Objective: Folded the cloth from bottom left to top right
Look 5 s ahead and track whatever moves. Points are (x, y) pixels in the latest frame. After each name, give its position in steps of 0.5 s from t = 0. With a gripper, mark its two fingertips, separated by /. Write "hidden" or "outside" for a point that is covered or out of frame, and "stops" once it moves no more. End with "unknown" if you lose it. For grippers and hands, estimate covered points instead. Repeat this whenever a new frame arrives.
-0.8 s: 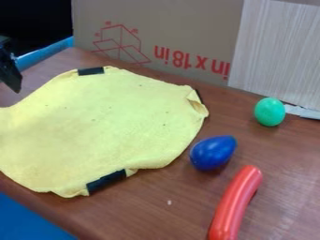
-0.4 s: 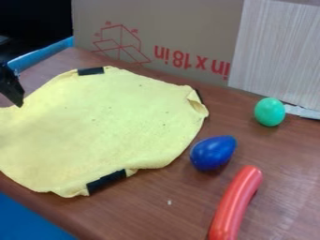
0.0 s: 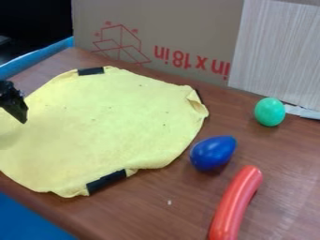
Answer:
yellow cloth: (94, 128) (93, 128) (92, 129) (92, 129) (92, 129) (94, 129) (102, 128) (115, 127) (131, 126) (143, 118) (155, 117)
black robot gripper: (0, 134)/(24, 123) (0, 136)/(21, 125) (0, 138)/(18, 127) (0, 147)/(13, 135) (0, 152)/(13, 140) (3, 144)/(12, 139) (19, 115)/(30, 115) (61, 103)/(72, 103) (122, 100)/(131, 98) (159, 94)/(169, 92) (187, 93)/(198, 90)

